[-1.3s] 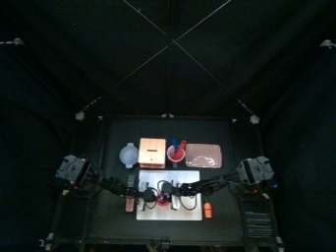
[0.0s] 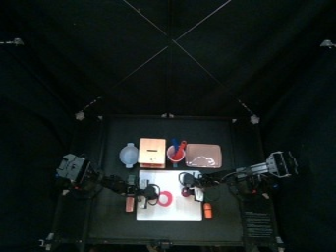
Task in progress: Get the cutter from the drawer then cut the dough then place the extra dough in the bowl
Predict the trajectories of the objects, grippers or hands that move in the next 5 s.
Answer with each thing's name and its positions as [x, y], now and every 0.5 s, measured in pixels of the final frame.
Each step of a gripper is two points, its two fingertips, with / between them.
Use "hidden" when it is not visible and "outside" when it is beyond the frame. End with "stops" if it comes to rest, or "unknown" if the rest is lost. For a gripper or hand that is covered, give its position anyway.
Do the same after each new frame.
pink dough ring: [165, 198] [165, 197] [165, 197] [165, 197] [166, 197] [166, 197] [167, 197] [165, 195] [163, 193] [161, 190] [154, 169]
left gripper: [159, 200]/[159, 198] [160, 199]/[158, 194] [161, 199]/[159, 191] [164, 200]/[162, 190] [165, 200]/[164, 191] [164, 200]/[164, 193] [163, 199]/[163, 196] [161, 197]/[161, 194] [158, 194]/[159, 191] [156, 190]/[156, 188] [151, 168]/[151, 165]

